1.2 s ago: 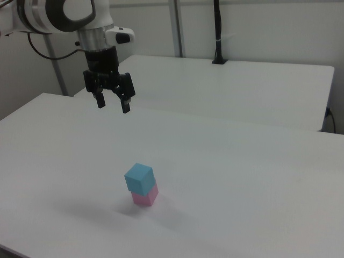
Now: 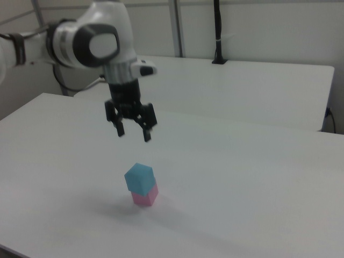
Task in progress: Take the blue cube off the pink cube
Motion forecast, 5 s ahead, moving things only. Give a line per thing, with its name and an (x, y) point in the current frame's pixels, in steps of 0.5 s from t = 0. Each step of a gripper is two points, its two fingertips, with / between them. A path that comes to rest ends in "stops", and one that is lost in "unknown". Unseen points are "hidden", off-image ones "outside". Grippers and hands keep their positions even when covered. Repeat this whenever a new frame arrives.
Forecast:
gripper: (148, 140)/(123, 136) (159, 164)/(134, 162) (156, 175)/(132, 173) (150, 178)/(138, 177) (152, 179)/(140, 178) (163, 171)/(139, 167) (146, 170)/(122, 165) (147, 172)/(124, 168) (145, 168)/(122, 164) (145, 171)/(121, 167) (145, 175)/(130, 173)

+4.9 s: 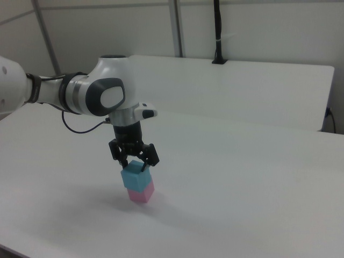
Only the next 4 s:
blue cube: (136, 176) (137, 176) (137, 176) (138, 177) (138, 177) (157, 177) (179, 178) (197, 200) (215, 223)
gripper: (147, 176)/(128, 172) (138, 174)/(132, 173) (143, 147)/(121, 144) (154, 158)/(128, 155) (152, 173)/(126, 171) (150, 177)/(134, 176) (189, 179)/(172, 176) (224, 221)/(205, 218) (231, 208)/(203, 202)

